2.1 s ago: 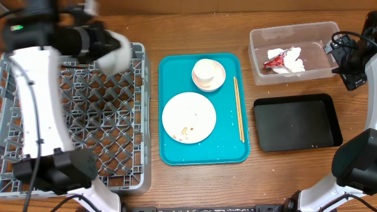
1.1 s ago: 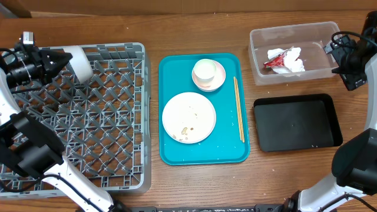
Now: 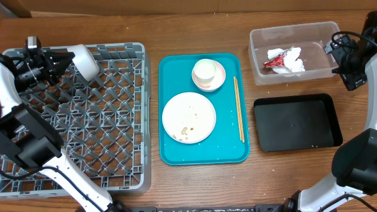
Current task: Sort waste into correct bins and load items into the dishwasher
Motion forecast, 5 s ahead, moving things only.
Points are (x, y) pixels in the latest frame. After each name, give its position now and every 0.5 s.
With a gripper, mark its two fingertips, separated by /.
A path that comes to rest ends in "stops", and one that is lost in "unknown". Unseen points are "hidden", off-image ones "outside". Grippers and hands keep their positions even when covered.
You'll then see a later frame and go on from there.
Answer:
grey bowl: (84, 62) (80, 64) (73, 73) (71, 81) (71, 82) (71, 82) (71, 83) (73, 85) (74, 87) stops
robot's left gripper: (74, 54)/(74, 54) (77, 63)/(77, 62) (79, 88)/(81, 64) (51, 84)/(63, 63) (39, 59)/(40, 59) (55, 75)/(55, 75) (60, 81)/(60, 81) (62, 71)/(62, 71) (71, 82)/(71, 82) (77, 77)/(77, 77) (138, 78)/(150, 75)

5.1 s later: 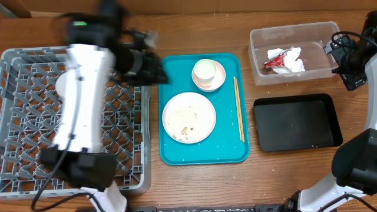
white cup: (204, 71) hidden hidden hidden hidden (204, 71) (151, 72) (103, 85) (98, 101) (97, 108) (92, 108)
robot's left gripper: (158, 84)/(174, 83) (197, 101)/(227, 111) (199, 70)/(215, 74) (208, 68)/(225, 72) (215, 78)/(215, 78) (209, 68)/(209, 68) (133, 70)/(134, 70) (97, 76)/(97, 76) (75, 92)/(75, 92) (87, 99)/(87, 99) (84, 102)/(83, 102)

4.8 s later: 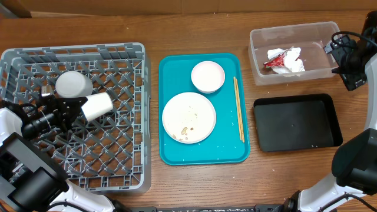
white cup: (97, 107) (86, 111) (82, 112) (80, 119) (80, 120) (80, 120) (80, 120) (80, 120) (80, 121) (79, 122) (78, 123)
robot's left gripper: (87, 99)/(87, 99) (74, 109)/(74, 105) (74, 118)/(73, 109) (54, 123)/(57, 111) (65, 104)/(65, 104) (75, 100)/(75, 100) (75, 105)/(75, 105) (79, 105)/(79, 105) (83, 110)/(83, 109) (74, 121)/(74, 121) (64, 118)/(64, 118)

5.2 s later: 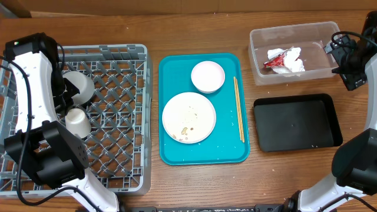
pink bowl: (208, 77) (208, 77) (208, 77) (208, 77) (208, 77) (208, 77) (208, 77) (207, 79) (190, 69) (140, 58) (100, 70)
robot's left gripper: (65, 115)/(65, 115) (70, 123)/(70, 123) (62, 98)/(62, 98) (136, 59)/(160, 53) (215, 63)/(236, 73) (217, 74)/(231, 85) (215, 84)/(226, 93) (219, 89)/(219, 89) (218, 69)/(218, 69) (145, 45)/(146, 45) (116, 76)/(116, 76)

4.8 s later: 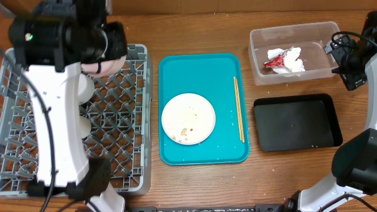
pink bowl: (104, 58) (93, 88) (83, 119) (83, 127) (84, 135) (83, 142) (85, 142) (86, 142) (84, 143) (82, 143) (75, 144)
robot's left gripper: (121, 51)/(121, 51) (111, 96)/(111, 96) (93, 106)/(93, 106) (96, 115)/(97, 115) (91, 122)/(91, 122) (81, 129)/(81, 129) (77, 127)/(77, 127) (83, 129)/(83, 129) (75, 136)/(75, 131) (73, 135)/(73, 133) (65, 142)/(65, 139)

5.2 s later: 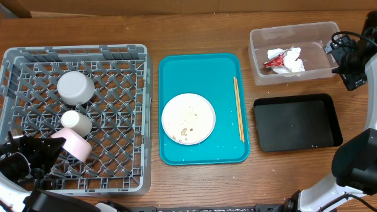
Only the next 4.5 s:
pink bowl: (72, 145) (70, 148) (68, 151) (68, 155) (69, 160) (69, 160) (69, 161) (68, 164) stops
robot's left gripper: (65, 143)/(65, 140) (59, 148)/(59, 139) (50, 153)/(50, 142) (23, 153)/(23, 146) (57, 133)/(57, 133) (67, 152)/(67, 151) (70, 159)/(70, 159) (58, 171)/(58, 171) (48, 180)/(48, 180) (53, 162)/(53, 162)

